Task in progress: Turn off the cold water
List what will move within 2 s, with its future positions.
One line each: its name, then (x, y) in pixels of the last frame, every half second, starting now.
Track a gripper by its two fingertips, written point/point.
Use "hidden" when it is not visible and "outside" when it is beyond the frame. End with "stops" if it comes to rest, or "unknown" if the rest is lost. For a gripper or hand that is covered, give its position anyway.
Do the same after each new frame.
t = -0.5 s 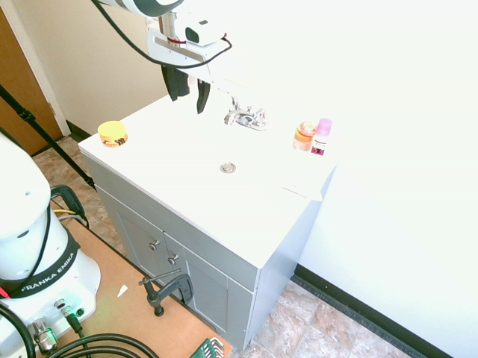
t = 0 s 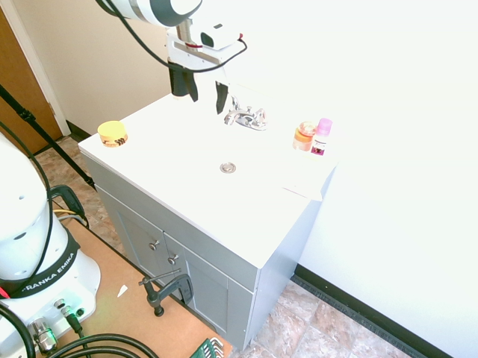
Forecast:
gripper: (225, 104)/(204, 91) (264, 101)/(244, 90) (273, 109)/(253, 99) (283, 115)/(264, 105) (293, 111)/(274, 103)

